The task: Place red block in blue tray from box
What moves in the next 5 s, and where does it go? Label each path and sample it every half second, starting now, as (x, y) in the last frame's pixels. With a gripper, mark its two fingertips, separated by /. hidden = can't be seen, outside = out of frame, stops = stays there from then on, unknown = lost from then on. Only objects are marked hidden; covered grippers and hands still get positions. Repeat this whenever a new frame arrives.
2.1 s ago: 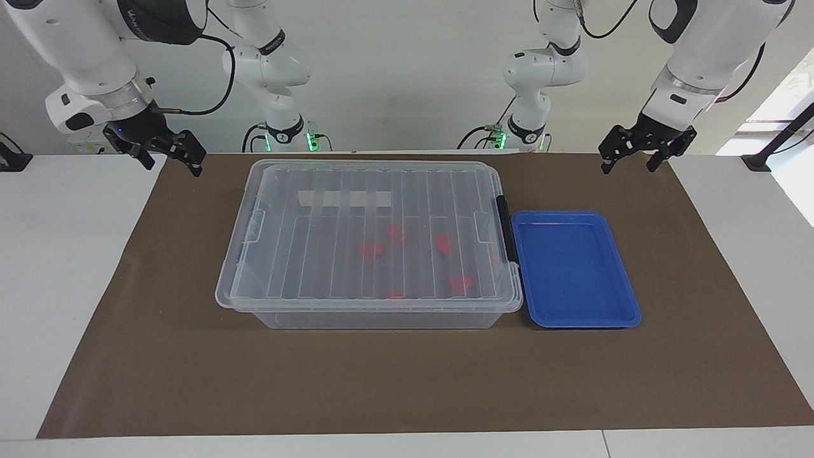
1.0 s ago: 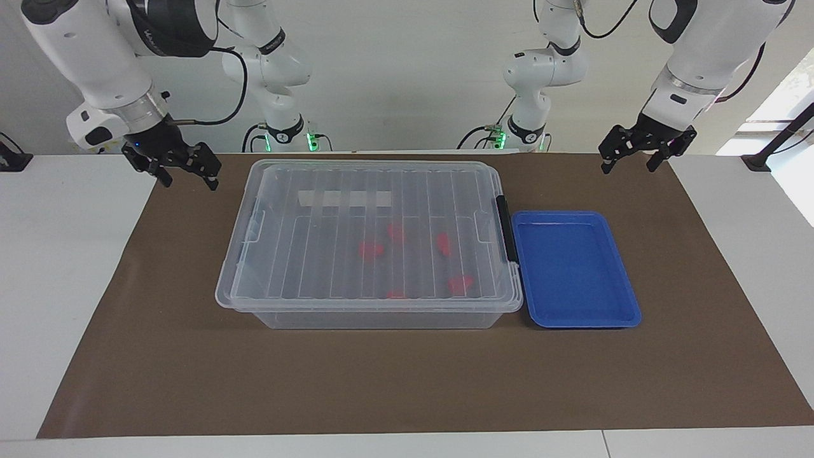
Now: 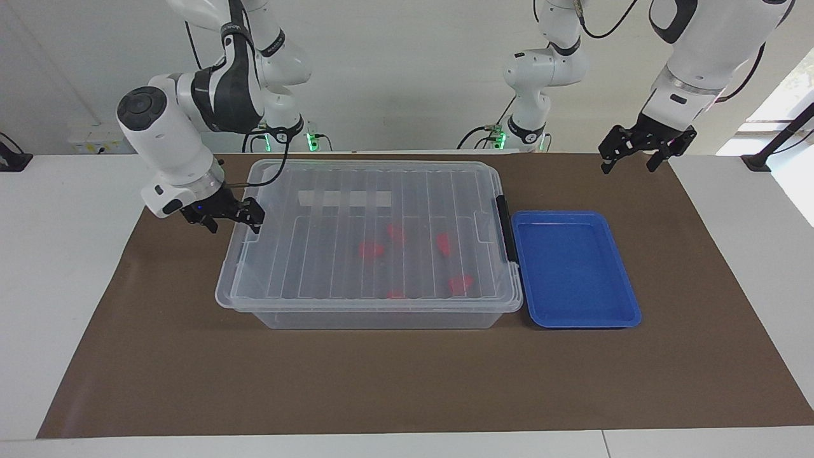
clear plastic lid: (371, 230) (371, 230) (351, 229) (318, 228) (296, 228) (281, 227) (272, 226) (267, 226) stops
robot's left gripper: (610, 169)/(652, 166) (610, 169)/(652, 166) (610, 169)/(652, 166) (610, 169)/(652, 166) (610, 169)/(652, 166) (604, 169)/(647, 167) (580, 173)/(623, 171) (501, 193)/(541, 191) (459, 213)/(495, 207) (441, 233)/(474, 224) (438, 246)/(468, 237)
robot's right gripper: (216, 230)/(256, 230) (209, 228)/(249, 228) (187, 228)/(227, 225) (155, 225)/(195, 221) (132, 223)/(174, 219) (117, 221)/(159, 216) (106, 220)/(148, 215) (103, 219)/(145, 214) (100, 218)/(143, 213) (102, 213)/(146, 207) (143, 198)/(187, 197)

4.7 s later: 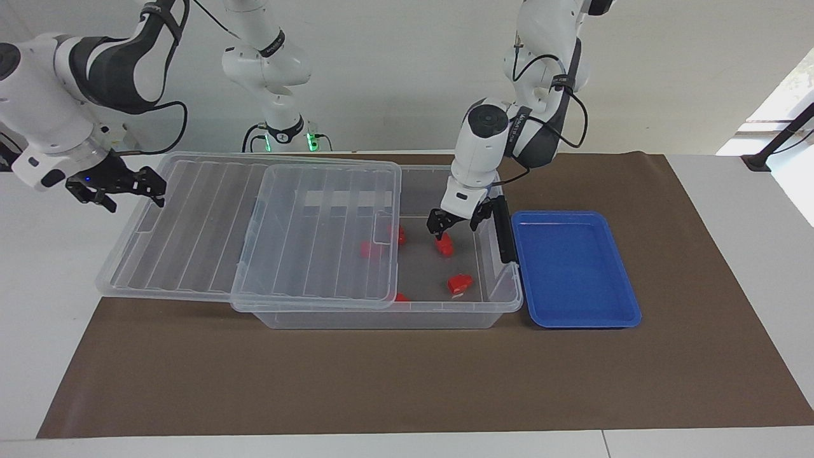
red block: (444, 244) (444, 244) (444, 244) (443, 244) (448, 242) (465, 231) (504, 223) (548, 225) (574, 248) (574, 264) (572, 266)
robot's left gripper: (440, 240)/(472, 231) (435, 249)/(464, 240) (428, 248)/(457, 239) (431, 245)/(442, 240) (435, 242)/(445, 237) (456, 231)/(466, 227) (482, 213)/(494, 211) (541, 217)/(555, 217) (568, 243)/(581, 243) (567, 259)/(579, 260) (565, 260)/(583, 261)
robot's right gripper: (114, 208)/(159, 203) (155, 188)/(198, 189) (156, 179)/(199, 181) (152, 180)/(195, 183) (150, 180)/(195, 182) (150, 179)/(194, 182) (152, 176)/(196, 179) (151, 174)/(195, 176) (151, 174)/(195, 176) (137, 186)/(174, 186) (116, 202)/(119, 202)

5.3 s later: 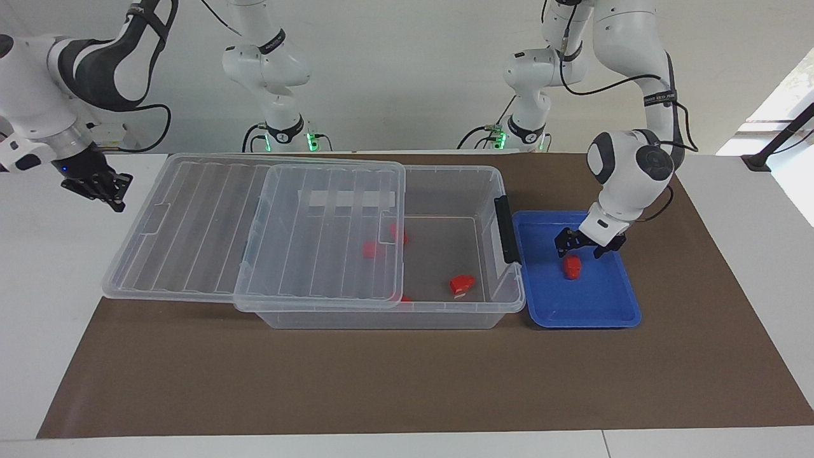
clear plastic lid: (270, 226) (270, 226) (278, 227) (294, 229) (315, 230) (337, 230) (357, 230) (361, 230) (374, 230) stops
robot's left gripper: (565, 256)/(598, 256) (583, 235)/(620, 233) (605, 207)/(645, 205) (616, 195)/(656, 189) stops
robot's right gripper: (119, 209)/(119, 209) (133, 219)/(134, 219) (144, 222)/(144, 222) (161, 226)/(161, 226) (183, 230)/(183, 230) (205, 232)/(205, 232) (225, 232)/(225, 232) (227, 234)/(227, 234) (237, 233)/(237, 233) (232, 224)/(233, 224) (201, 178)/(202, 179)

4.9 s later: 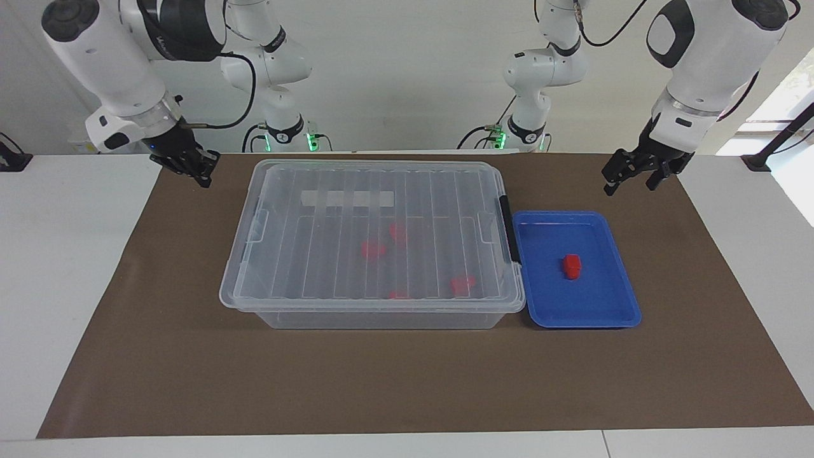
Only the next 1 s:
robot's right gripper: (206, 183)/(206, 183) (171, 168)/(198, 172) (161, 166)/(202, 172)

